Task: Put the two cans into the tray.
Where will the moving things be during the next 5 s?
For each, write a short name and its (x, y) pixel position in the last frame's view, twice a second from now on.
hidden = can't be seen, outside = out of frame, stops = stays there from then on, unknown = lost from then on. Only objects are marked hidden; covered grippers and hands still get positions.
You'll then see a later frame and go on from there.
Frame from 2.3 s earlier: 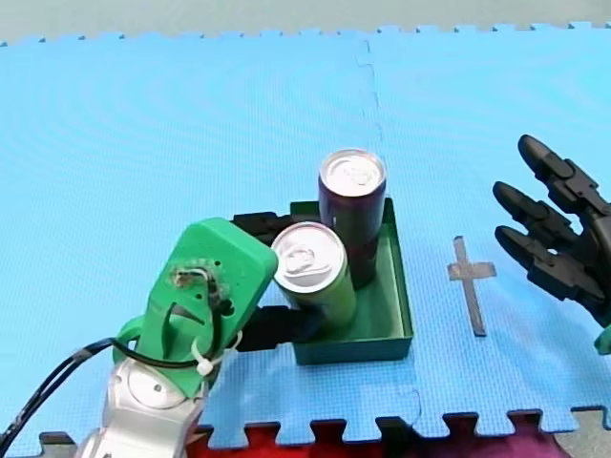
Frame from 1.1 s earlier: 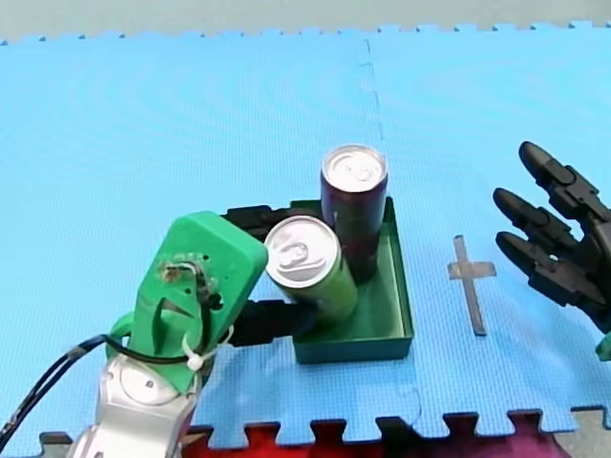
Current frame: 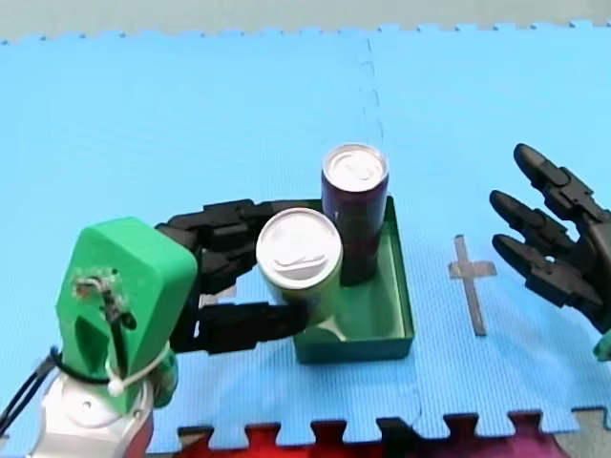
green can: (299, 270) (308, 256) (316, 240) (327, 225) (323, 206) (325, 202) (321, 213) (323, 230) (329, 245) (332, 251) (336, 248)
robot's left hand: (295, 253) (297, 249) (297, 228) (321, 213) (324, 190) (328, 185) (321, 196) (324, 214) (330, 228) (329, 234) (336, 229)
robot's right hand: (504, 217) (500, 217) (494, 219) (491, 218) (497, 217) (499, 217) (502, 217) (502, 214) (499, 212) (496, 214) (494, 218)

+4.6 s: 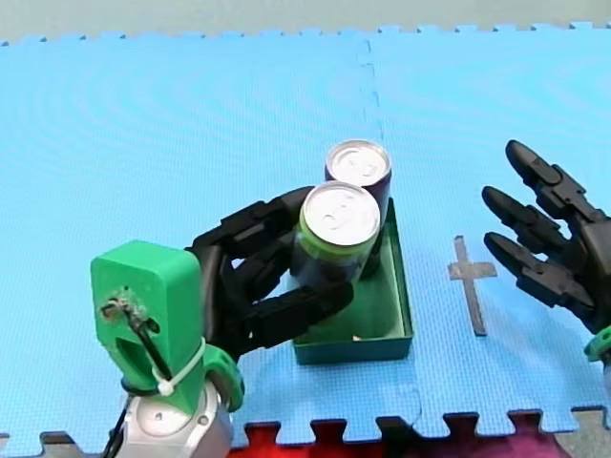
green can: (332, 252) (337, 247) (345, 241) (346, 244) (344, 257) (341, 261) (338, 269) (335, 276) (337, 276) stops
robot's left hand: (329, 234) (338, 227) (347, 219) (347, 224) (342, 241) (339, 242) (335, 253) (333, 256) (336, 255) (336, 248) (340, 246)

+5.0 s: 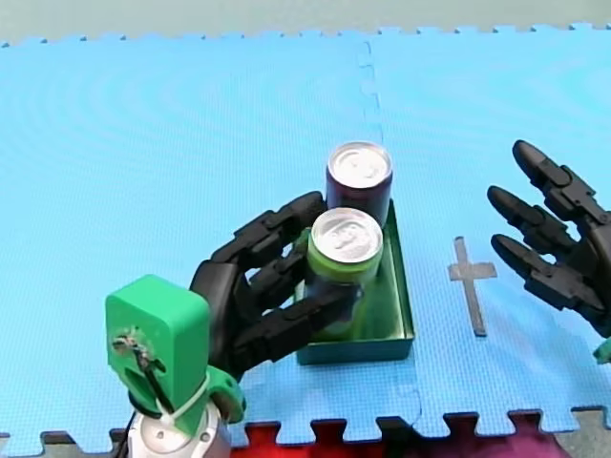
green can: (341, 275) (346, 276) (376, 295) (377, 279) (375, 290) (373, 301) stops
robot's left hand: (340, 246) (345, 249) (340, 305) (327, 313) (325, 311) (286, 307) (229, 294) (220, 293) (202, 273) (195, 239) (190, 234)
robot's right hand: (503, 215) (504, 214) (505, 213) (507, 210) (508, 212) (514, 207) (514, 210) (517, 213) (521, 219) (514, 222) (508, 226)

